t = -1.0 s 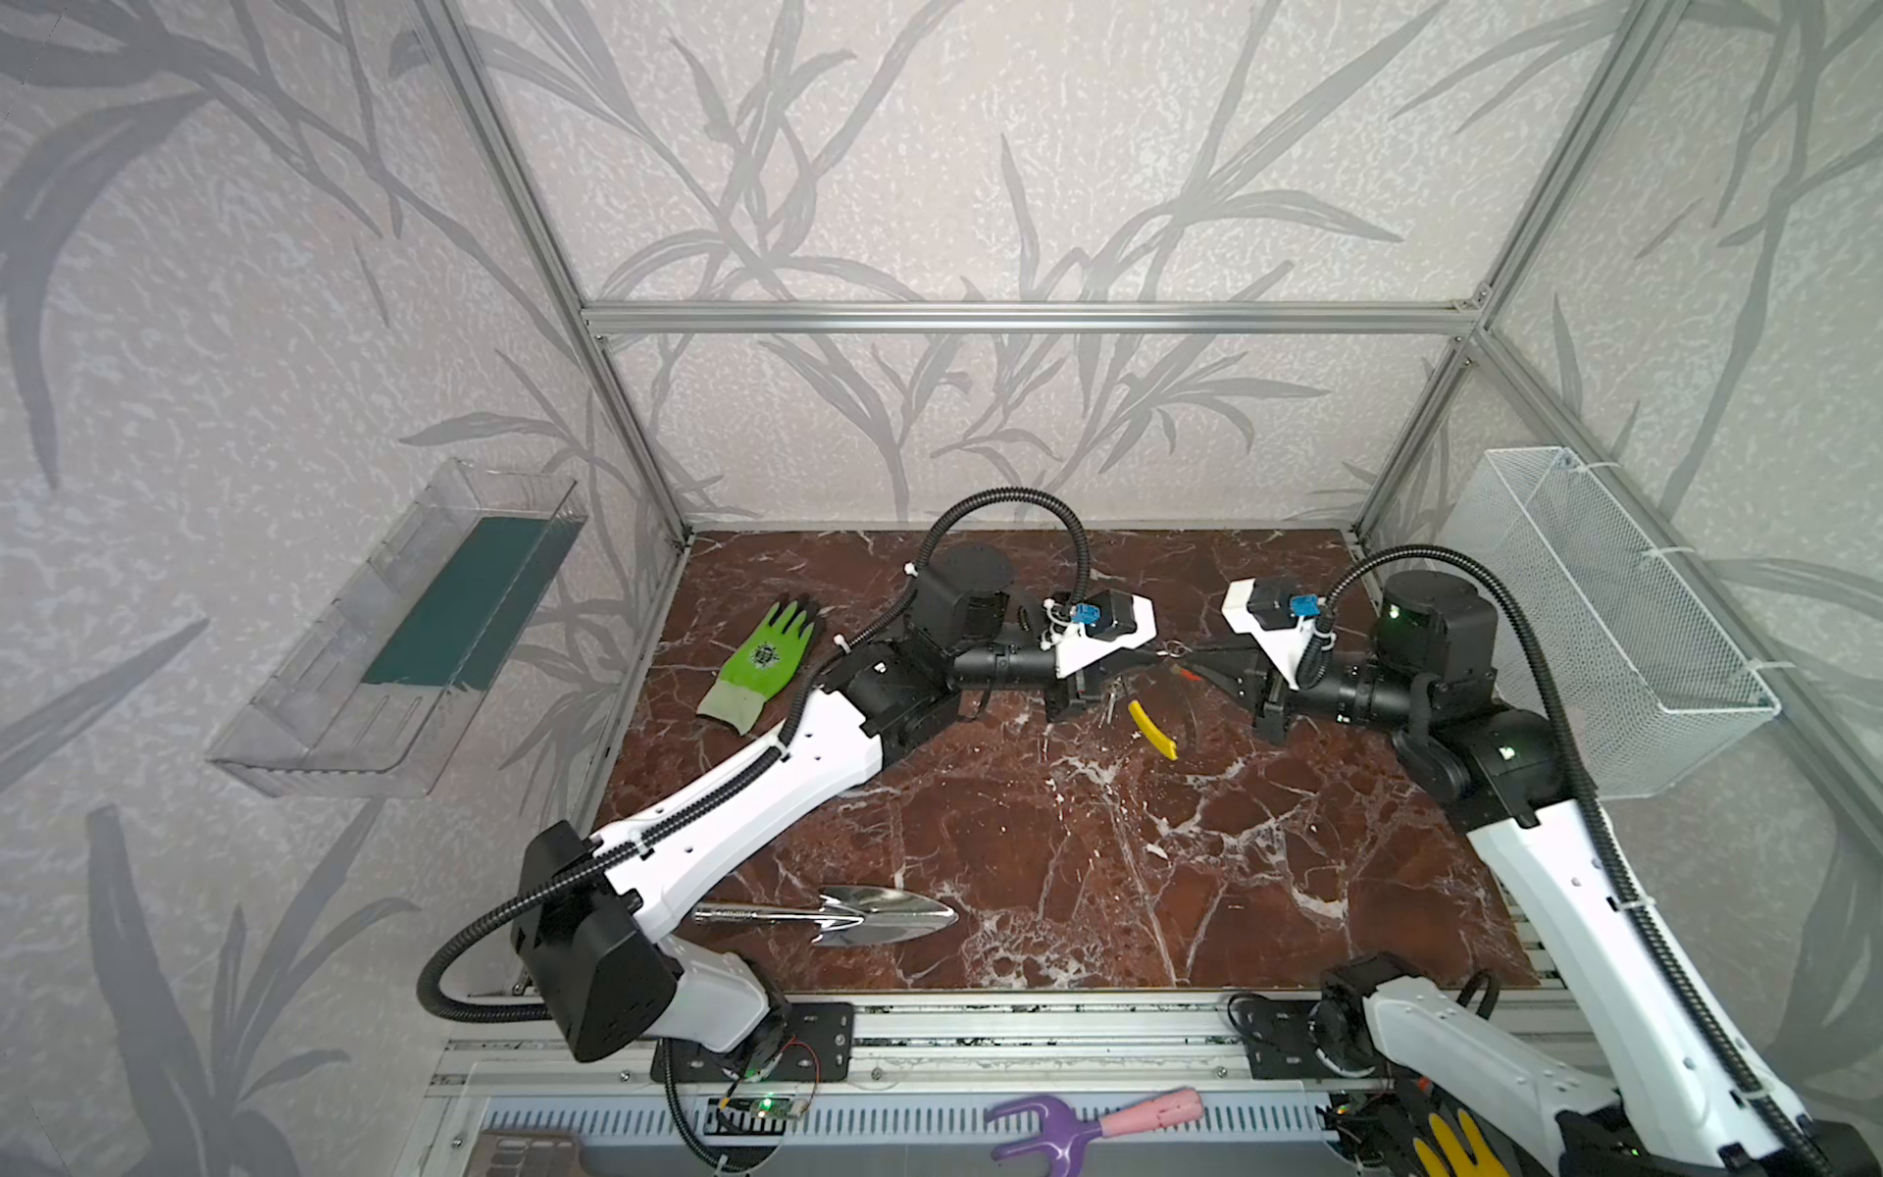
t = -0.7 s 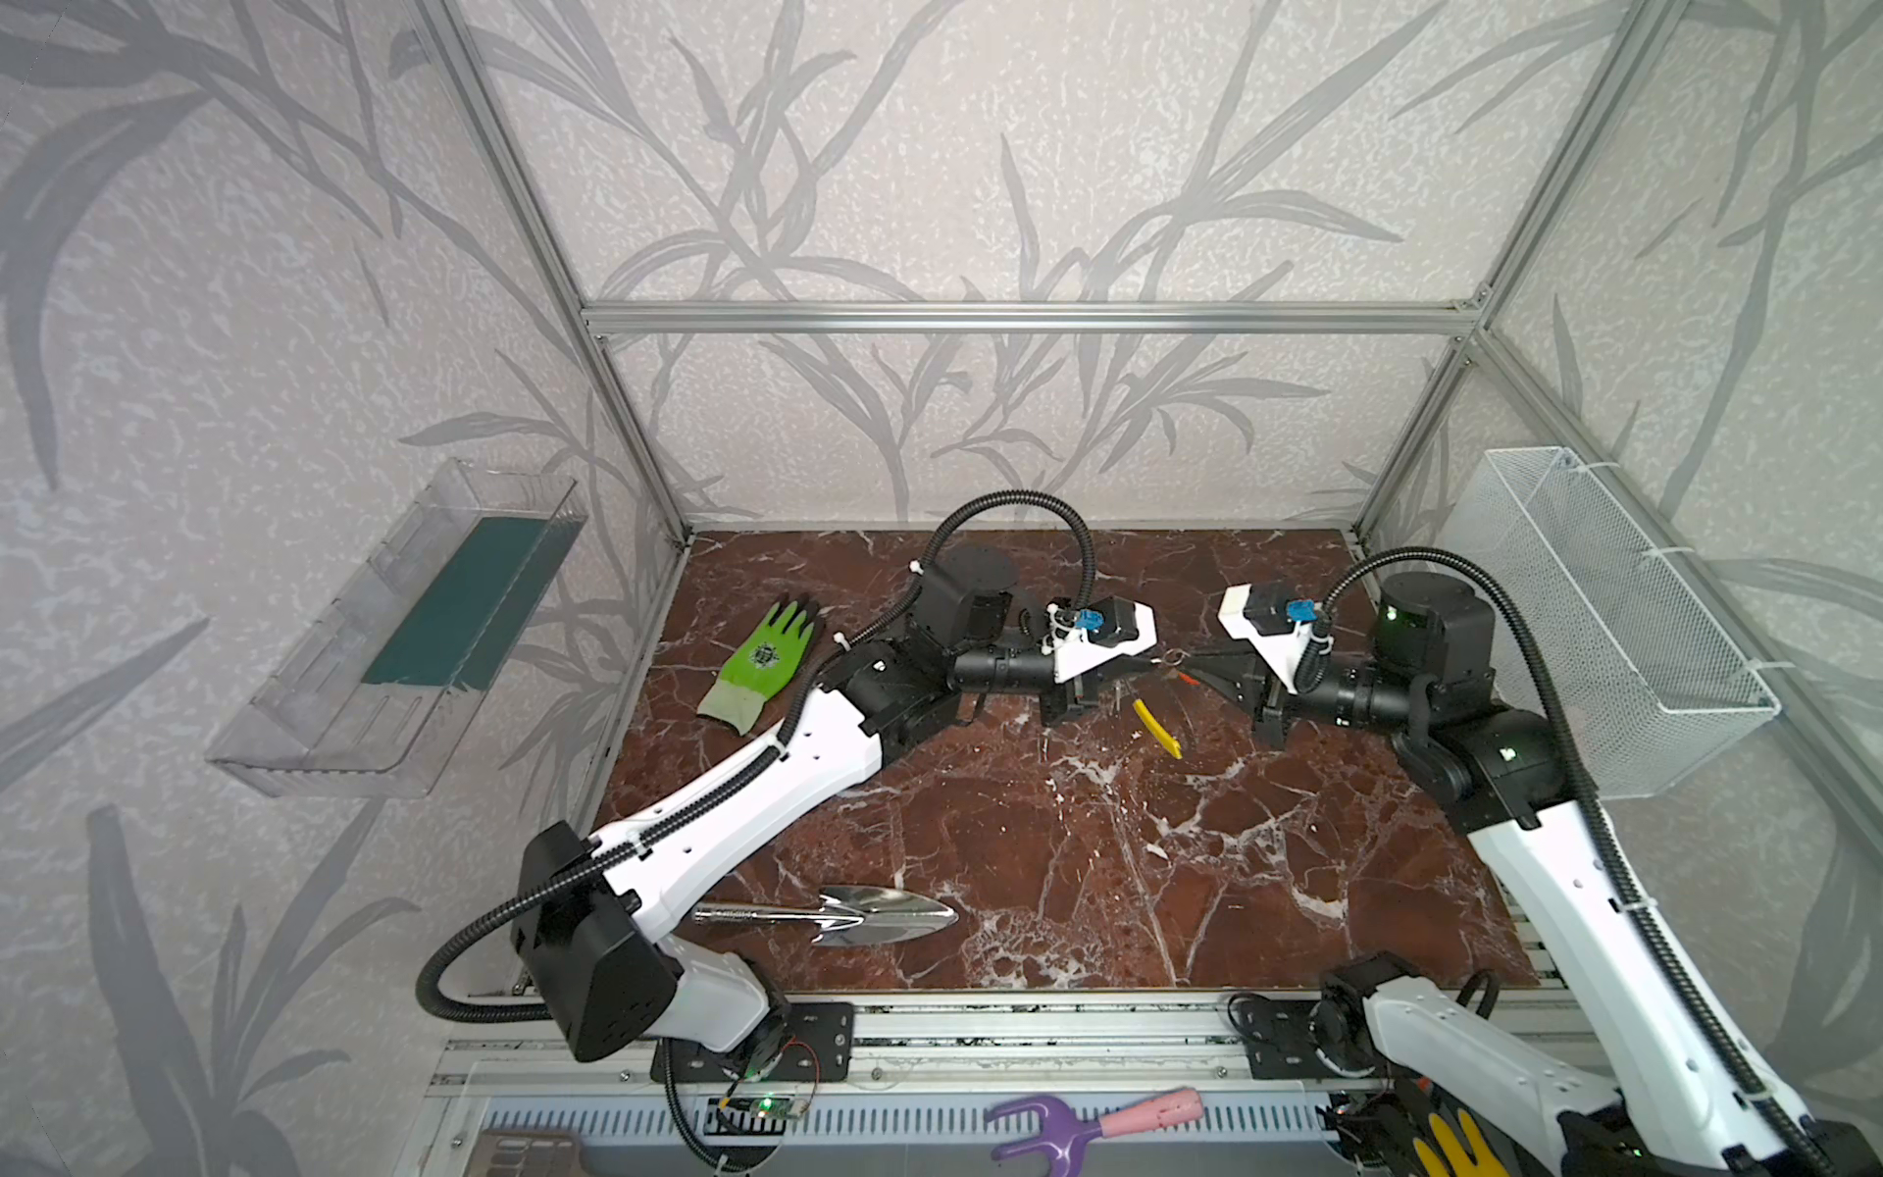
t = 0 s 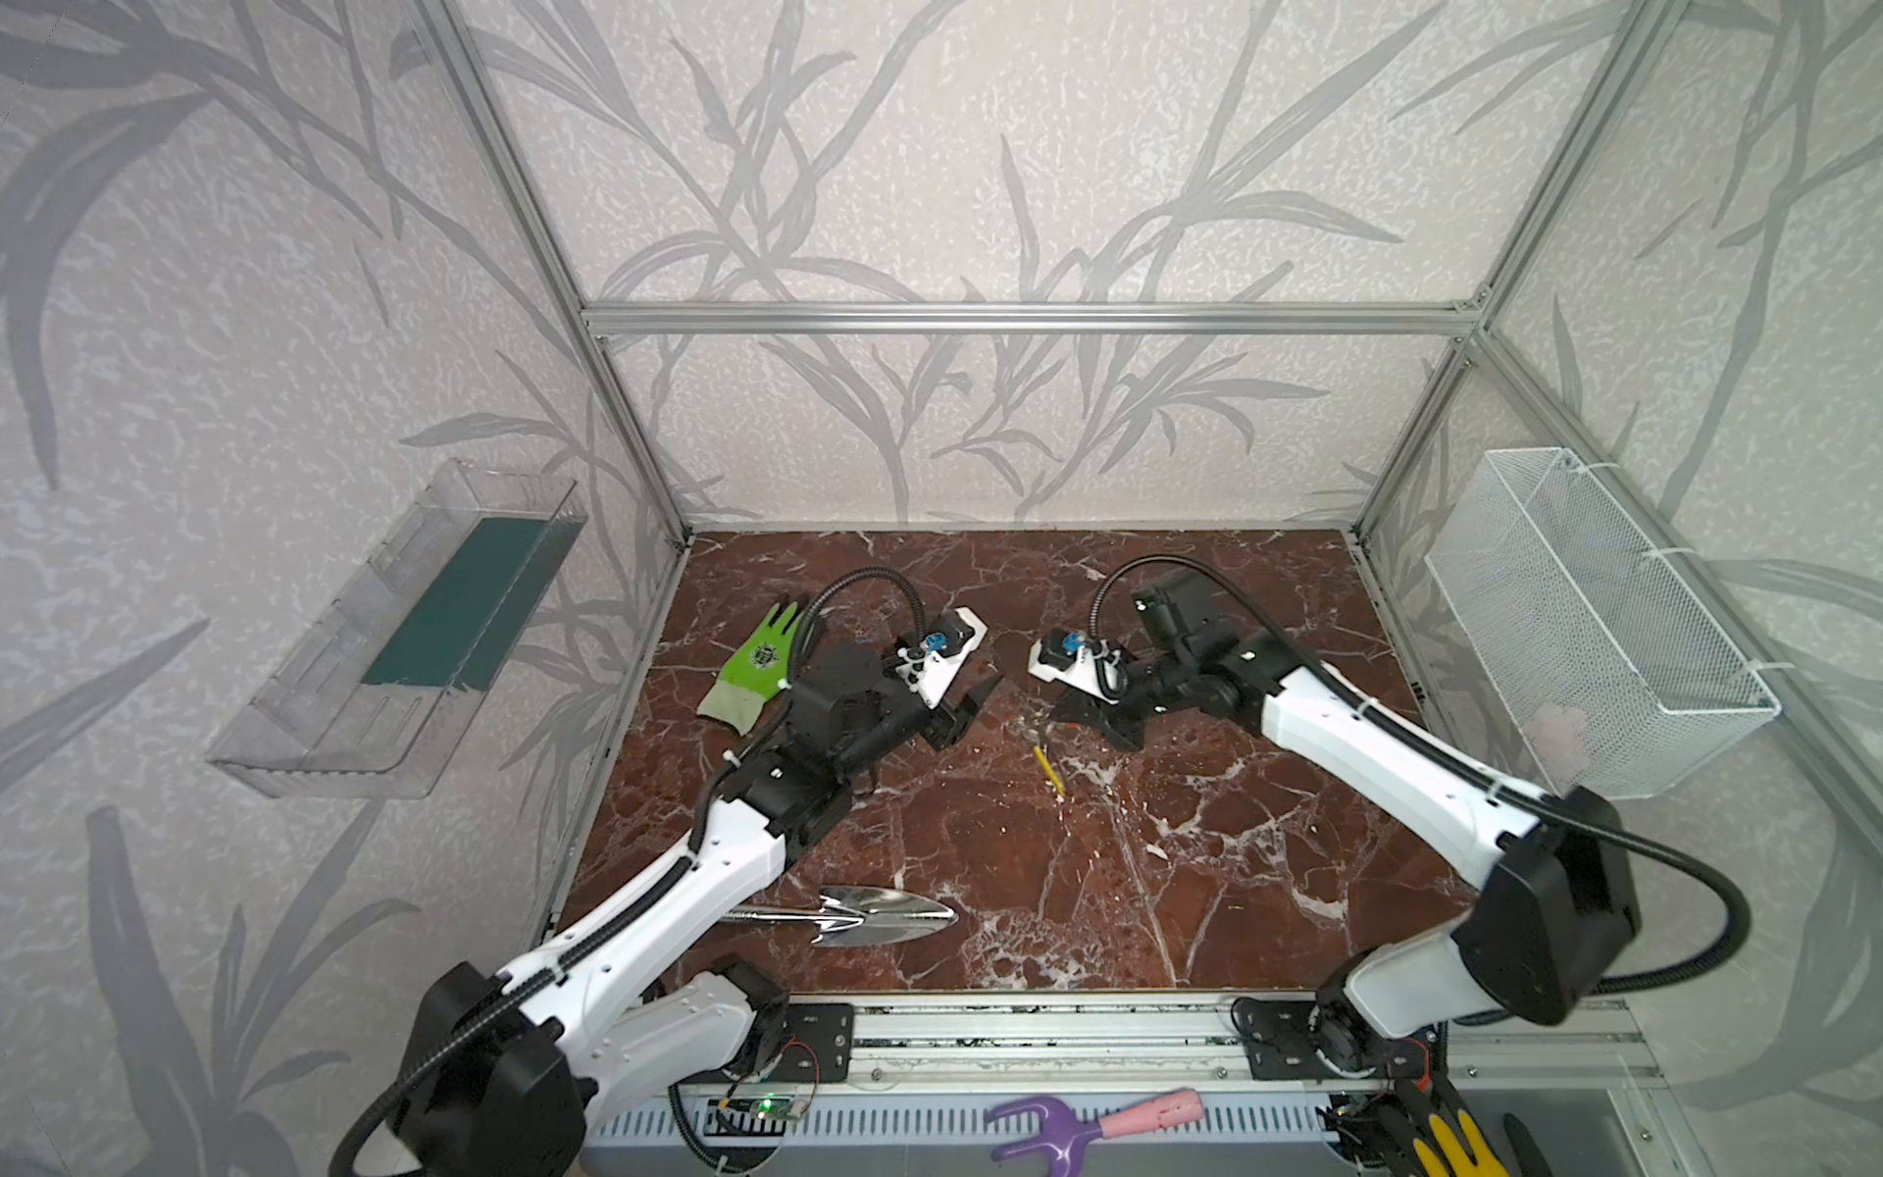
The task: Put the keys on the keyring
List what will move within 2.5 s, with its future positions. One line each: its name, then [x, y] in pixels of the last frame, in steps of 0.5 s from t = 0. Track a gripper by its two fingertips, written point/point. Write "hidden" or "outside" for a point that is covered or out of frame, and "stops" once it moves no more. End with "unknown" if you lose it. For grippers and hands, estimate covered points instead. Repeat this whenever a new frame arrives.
large metal keyring with yellow grip: [1045, 753] [1001, 772] [1050, 784] [1071, 783] stops
left gripper: [997, 677]/[977, 706] [949, 692]/[936, 714] [955, 697]/[940, 720] [927, 691]/[914, 713] [885, 690]/[868, 704] [843, 689]/[822, 696]
right gripper: [1053, 703]/[1056, 715] [1039, 727]/[1044, 739] [1099, 757]/[1104, 770] [1136, 767]/[1136, 790] [1157, 741]/[1161, 771] [1179, 715]/[1186, 753]

